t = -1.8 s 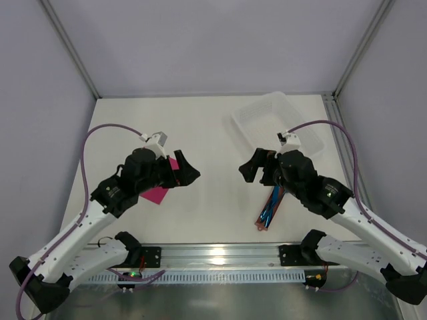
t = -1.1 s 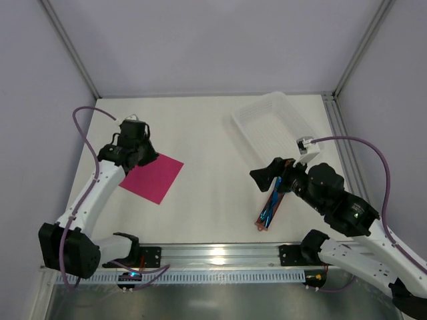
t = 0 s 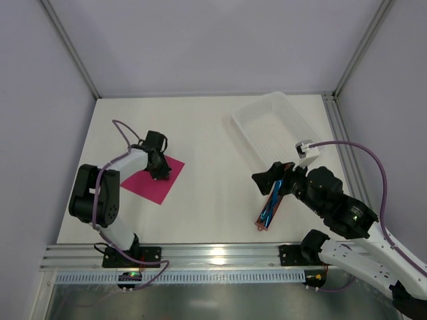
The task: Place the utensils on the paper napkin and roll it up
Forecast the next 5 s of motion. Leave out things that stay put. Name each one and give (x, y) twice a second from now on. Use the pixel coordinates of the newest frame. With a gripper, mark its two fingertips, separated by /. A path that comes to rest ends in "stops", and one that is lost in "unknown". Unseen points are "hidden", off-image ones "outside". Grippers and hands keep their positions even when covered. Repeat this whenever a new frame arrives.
pink paper napkin: (152, 175) (177, 181) (190, 184) (195, 184) stops
robot's left gripper: (168, 179)/(168, 179) (189, 184)/(189, 184) (210, 189)/(210, 189) (205, 171)/(215, 168) (177, 176)/(197, 174) (171, 183)/(192, 183) stops
robot's right gripper: (253, 175)/(274, 171) (257, 176)/(278, 172) (258, 179)/(279, 177) (267, 181)/(284, 183) (270, 194)/(279, 198) (273, 200)/(280, 205) (275, 201)/(280, 206) (277, 203)/(281, 207) (277, 195)/(282, 200) (275, 198)/(279, 202) (276, 199)/(279, 203)

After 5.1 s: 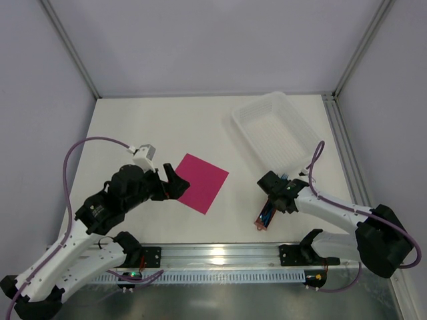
blue spoon: (272, 199) (269, 191) (266, 183) (263, 176) (240, 168) (234, 162) hidden (220, 164) (209, 166) (199, 169) hidden
white plastic basket: (278, 132) (274, 130) (271, 127) (268, 125) (263, 123) (264, 123) (274, 120) (278, 120) stops
robot's left gripper: (168, 184)/(189, 183) (166, 185)/(187, 185) (166, 185)/(187, 184) (157, 166)/(178, 159) (155, 176)/(174, 165) stops
robot's right gripper: (276, 200)/(279, 203) (278, 202)/(278, 203) (281, 194)/(281, 195) (260, 174)/(261, 174) (239, 168)/(239, 168) (234, 160)/(234, 160) (252, 159)/(252, 159) (247, 163)/(248, 163) (206, 168)/(207, 168) (199, 166)/(199, 166) (195, 174)/(195, 174)

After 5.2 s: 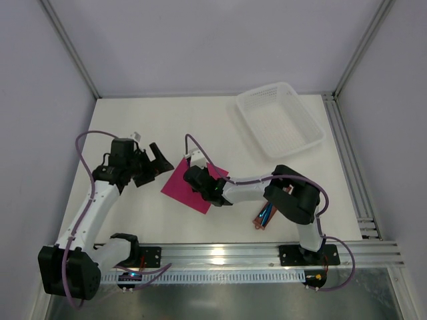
robot's left gripper: (155, 178)/(173, 168) (156, 183)/(174, 172) (156, 182)/(174, 171) (156, 183)/(174, 172) (157, 183)/(175, 172) (166, 181)/(172, 178) (178, 187)/(178, 186) (174, 187)/(174, 187) (173, 190)/(173, 190) stops
robot's right gripper: (195, 178)/(196, 178) (196, 181)/(197, 181) (195, 181)/(196, 181) (197, 175)/(197, 175) (195, 176)/(197, 176) (203, 176)/(205, 176) (212, 184)/(213, 184) (206, 182)/(209, 181) (197, 168)/(202, 166) (193, 168)/(198, 165) (191, 166)/(196, 163)

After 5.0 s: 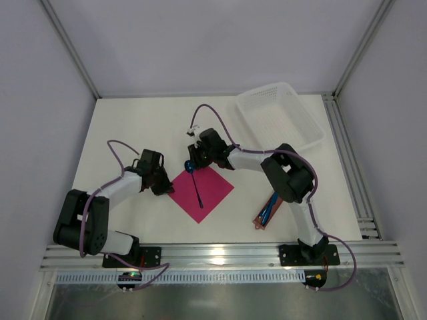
robot's left gripper: (173, 191)/(173, 190) (173, 190)/(173, 190) (173, 190)/(173, 190) (173, 190)/(173, 190) (173, 190)/(173, 190) (168, 191)/(174, 187) (167, 176)/(182, 169) (170, 180)/(187, 173) (170, 183)/(187, 176) stops
robot's right gripper: (191, 166)/(196, 163) (192, 162)/(192, 162) (196, 160)/(196, 159) (200, 159)/(200, 159) (201, 159)/(201, 159) (203, 161)/(208, 159) (239, 156)/(245, 157) (275, 195)/(281, 198) (271, 202)/(277, 204) (270, 203)/(275, 205) (271, 204)/(272, 205)

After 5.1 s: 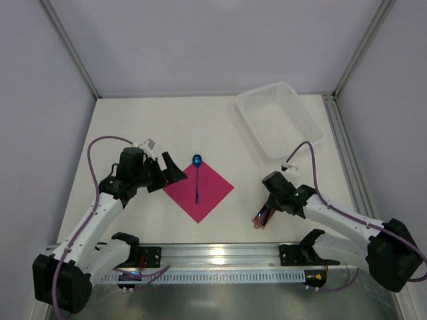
blue knife: (272, 202) (273, 201) (273, 201) (273, 201) (275, 202) (276, 196) (264, 173) (211, 164) (205, 168) (202, 173) (200, 177)
robot's left gripper: (169, 184)/(186, 176) (169, 184)/(186, 176) (168, 184)/(186, 176) (167, 183)/(185, 176) (167, 184)/(184, 176) (166, 183)/(184, 176) (163, 180)/(181, 171) stops
robot's right gripper: (271, 203)/(272, 203) (272, 202)/(273, 202) (272, 201)/(273, 201) (271, 202)/(273, 202) (274, 203)/(275, 203) (278, 200)/(278, 200) (263, 177)/(263, 177) (209, 169)/(209, 169) (198, 176)/(199, 176) (198, 177)/(198, 177) (200, 181)/(201, 181)

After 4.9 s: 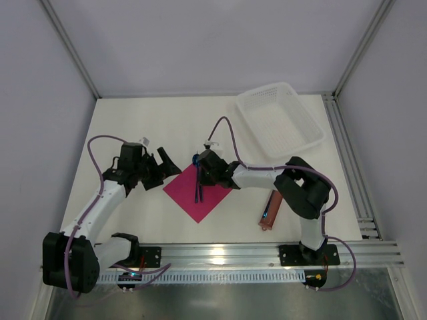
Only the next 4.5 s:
robot's right gripper: (200, 181)/(201, 181) (200, 182)/(205, 182) (216, 168)/(222, 169) (277, 187)/(282, 189) (278, 190)/(282, 192) (278, 184)/(282, 186) (274, 184)/(278, 185) (274, 188)/(277, 189) stops

